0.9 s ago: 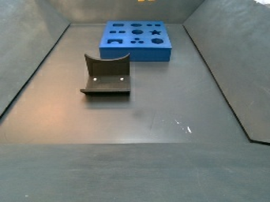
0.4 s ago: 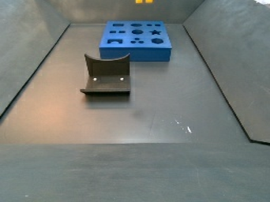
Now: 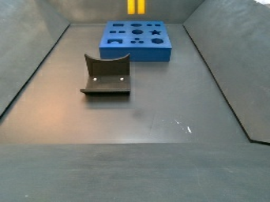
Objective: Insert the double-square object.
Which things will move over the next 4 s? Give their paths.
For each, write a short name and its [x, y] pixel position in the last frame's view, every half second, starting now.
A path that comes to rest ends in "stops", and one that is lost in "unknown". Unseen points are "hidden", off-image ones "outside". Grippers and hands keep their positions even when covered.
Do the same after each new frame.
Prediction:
yellow double-square peg: [136, 6] [126, 7] [115, 8] [114, 10] [114, 11] [115, 12] [113, 14] [115, 16] [116, 18]

